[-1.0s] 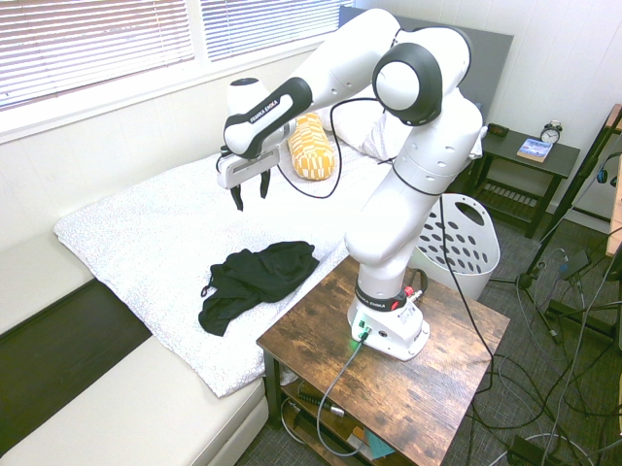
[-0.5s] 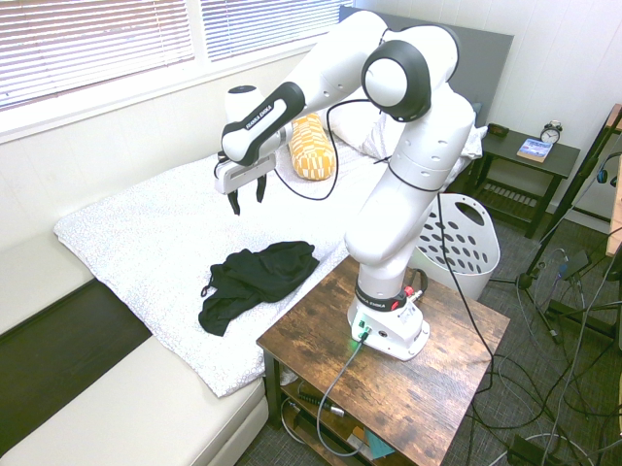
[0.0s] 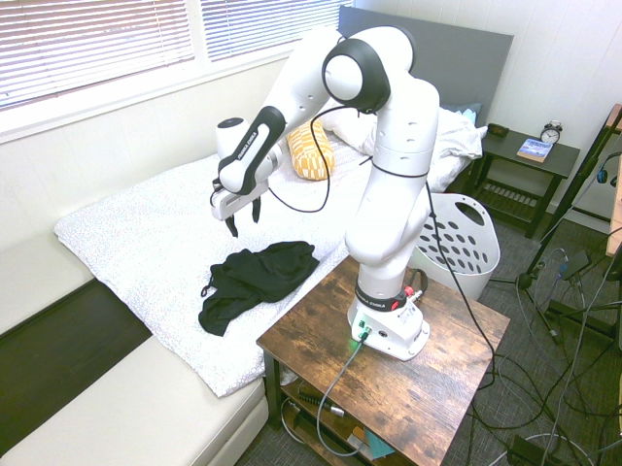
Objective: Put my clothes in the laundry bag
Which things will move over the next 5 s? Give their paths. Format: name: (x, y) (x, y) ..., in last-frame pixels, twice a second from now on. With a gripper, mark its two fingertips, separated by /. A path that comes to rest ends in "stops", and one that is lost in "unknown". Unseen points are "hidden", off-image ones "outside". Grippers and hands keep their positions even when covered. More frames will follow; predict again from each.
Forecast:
black garment: (257, 281) (257, 281) (257, 281) (257, 281) (258, 281) (259, 280) (259, 280) (259, 280) (258, 278) (253, 257) (274, 202)
robot gripper: (235, 237)/(256, 222) (230, 260)/(250, 246) (229, 274)/(248, 259) (231, 280)/(251, 262) (232, 286)/(253, 267) (237, 284)/(252, 269) (241, 279)/(249, 272) (241, 277)/(247, 272) (240, 264)/(245, 260) (236, 221)/(243, 218) (266, 149)/(272, 146)

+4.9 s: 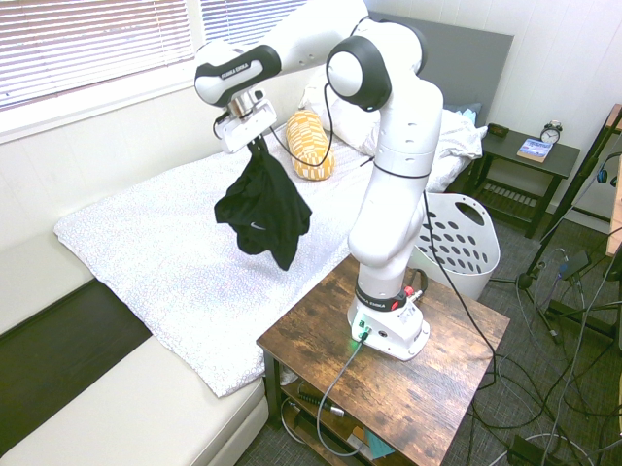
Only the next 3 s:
black garment: (264, 207) (333, 170) (411, 187) (449, 205) (451, 222) hidden hidden
robot gripper: (257, 154)/(263, 151) (325, 113)/(332, 109) (403, 132)/(409, 127) (445, 150)/(451, 145) (443, 175)/(453, 170) (443, 199)/(438, 181) (404, 210)/(407, 191)

